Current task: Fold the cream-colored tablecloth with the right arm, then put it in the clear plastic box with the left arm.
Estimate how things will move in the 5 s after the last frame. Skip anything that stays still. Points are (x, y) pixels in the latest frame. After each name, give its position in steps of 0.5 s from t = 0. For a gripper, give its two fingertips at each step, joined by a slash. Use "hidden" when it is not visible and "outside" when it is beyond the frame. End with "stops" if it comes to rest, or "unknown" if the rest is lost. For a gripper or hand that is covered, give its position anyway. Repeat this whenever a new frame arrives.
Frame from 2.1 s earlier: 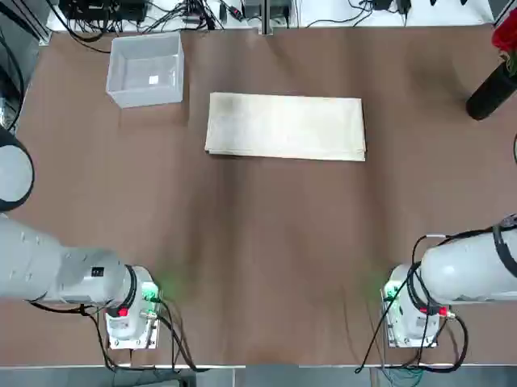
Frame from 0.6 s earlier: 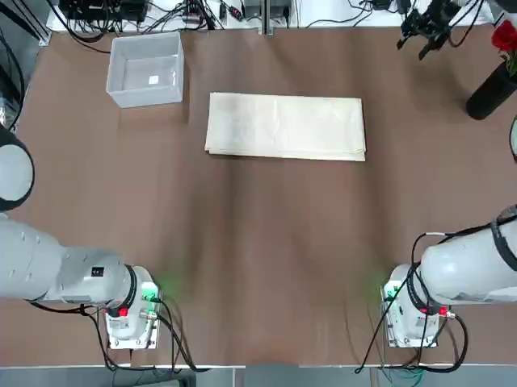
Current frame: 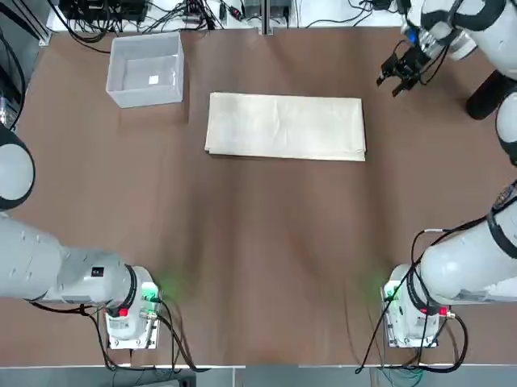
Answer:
cream-colored tablecloth: (285, 127) (285, 127) (285, 127) (285, 127) (285, 127) (285, 127) (285, 125) (285, 123) (283, 120) (275, 122) (266, 119)
right gripper: (378, 85)/(394, 96) (369, 101)/(383, 112) (360, 114)/(373, 125) (355, 118)/(369, 128) (353, 121)/(366, 129) (353, 125)/(363, 129) (352, 122)/(356, 123) (349, 110)/(352, 110) (344, 91)/(347, 91) (326, 80)/(329, 80) (309, 69)/(313, 69)

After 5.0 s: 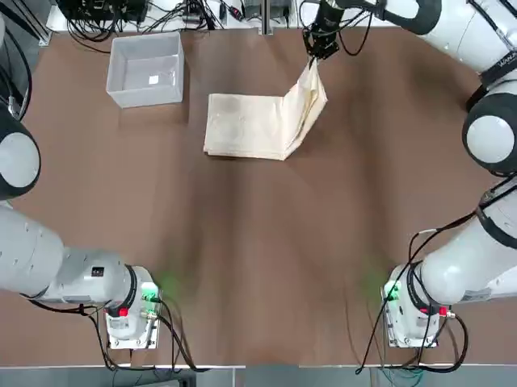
cream-colored tablecloth: (266, 119) (258, 121) (252, 120) (247, 122) (245, 124) stops
left gripper: outside outside outside outside outside outside outside outside outside (173, 89)/(192, 82) (188, 103)/(206, 96)
right gripper: (309, 69)/(313, 69) (285, 71)/(289, 71) (265, 69)/(269, 70) (252, 76)/(256, 77) (245, 90)/(248, 91) (238, 97)/(242, 99) (234, 97)/(240, 103) (232, 89)/(248, 103) (260, 67)/(282, 81) (307, 37)/(331, 45) outside

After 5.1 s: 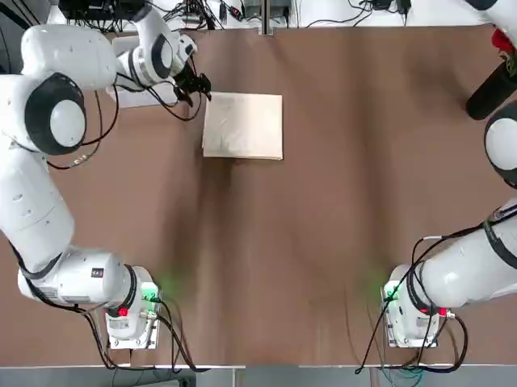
cream-colored tablecloth: (243, 126) (243, 126) (243, 126) (244, 126) (244, 126) (245, 127) (236, 129) (227, 131) (226, 130) (233, 132) (237, 133)
left gripper: (192, 106)/(210, 100) (202, 115)/(219, 108) (204, 120)/(220, 112) (207, 120)/(219, 114) (210, 120)/(217, 117) (213, 119)/(217, 119) (206, 113)/(209, 113) (200, 107)/(204, 106) (208, 102)/(211, 101) (226, 100)/(229, 99) (234, 102)/(237, 101)
right gripper: outside (403, 3)/(433, 6) (417, 3)/(448, 4) (422, 4)/(452, 4) (427, 4)/(457, 5) (431, 4)/(461, 5) (432, 4)/(463, 5) (434, 2)/(465, 5) (435, 1)/(467, 3) outside outside

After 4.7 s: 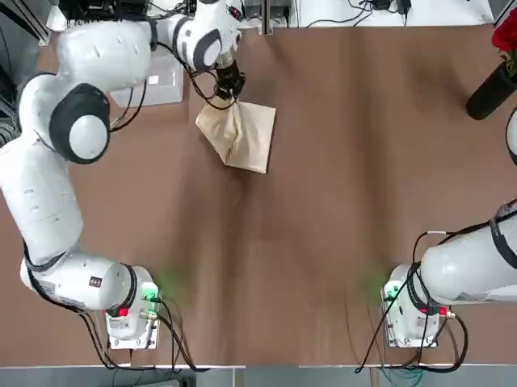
cream-colored tablecloth: (238, 134) (237, 133) (234, 131) (228, 128) (227, 129) (230, 131) (234, 126) (239, 129) (243, 132) (245, 133) (248, 135)
left gripper: (233, 103)/(237, 102) (234, 101)/(238, 100) (222, 99)/(226, 99) (211, 97)/(215, 96) (219, 96)/(222, 96) (230, 101)/(233, 101) (234, 96)/(237, 97) (239, 104)/(243, 105) (246, 113)/(249, 114) (252, 119)/(255, 121) (259, 126)/(262, 128)

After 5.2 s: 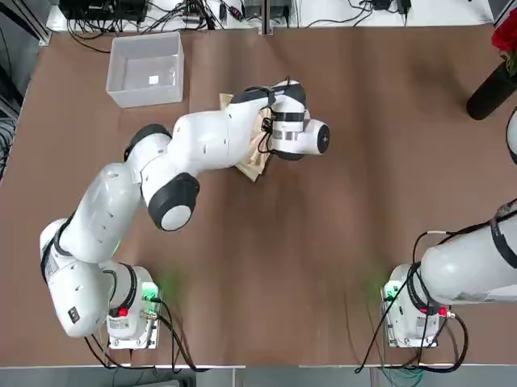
left gripper: (262, 128)/(264, 131) (267, 127)/(270, 134) (272, 126)/(276, 137) (284, 121)/(298, 129) (253, 79)/(279, 86) (228, 56)/(252, 64) (216, 56)/(233, 64) (216, 68)/(229, 76) (219, 79)/(230, 84) (226, 94)/(237, 96) (234, 108)/(245, 108)

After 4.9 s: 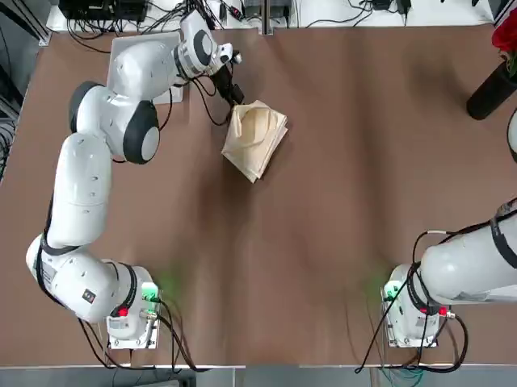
cream-colored tablecloth: (254, 139) (255, 140) (255, 140) (255, 140) (255, 140) (255, 140) (255, 141) (255, 141) (254, 140) (234, 121) (210, 96)
left gripper: (233, 106)/(244, 106) (239, 116)/(250, 115) (242, 120)/(253, 119) (244, 111)/(255, 110) (245, 115)/(256, 114) (246, 123)/(257, 122) (249, 130)/(256, 128) (249, 132)/(253, 130) (247, 129)/(250, 128) (228, 108)/(231, 107) (205, 83)/(209, 81)

